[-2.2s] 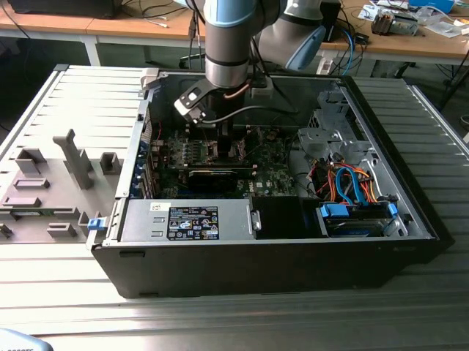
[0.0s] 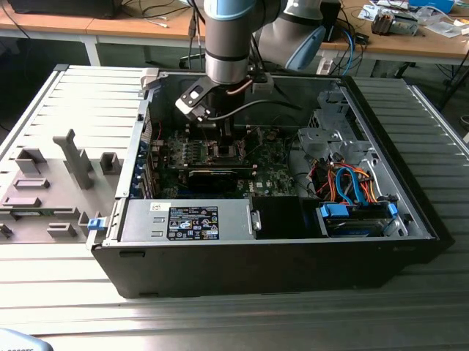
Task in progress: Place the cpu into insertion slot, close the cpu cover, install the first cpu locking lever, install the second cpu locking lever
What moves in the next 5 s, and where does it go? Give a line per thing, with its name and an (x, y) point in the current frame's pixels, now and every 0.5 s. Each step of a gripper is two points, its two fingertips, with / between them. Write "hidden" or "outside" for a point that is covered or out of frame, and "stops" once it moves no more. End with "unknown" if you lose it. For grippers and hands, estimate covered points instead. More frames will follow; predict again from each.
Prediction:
gripper: (224, 156)/(223, 147) (224, 152)/(224, 152) (226, 153)/(226, 153) (226, 154)/(226, 154) (226, 152)/(226, 152) (227, 147)/(227, 147) (227, 142)/(227, 141) (228, 135)/(228, 135) (228, 130)/(228, 130) stops

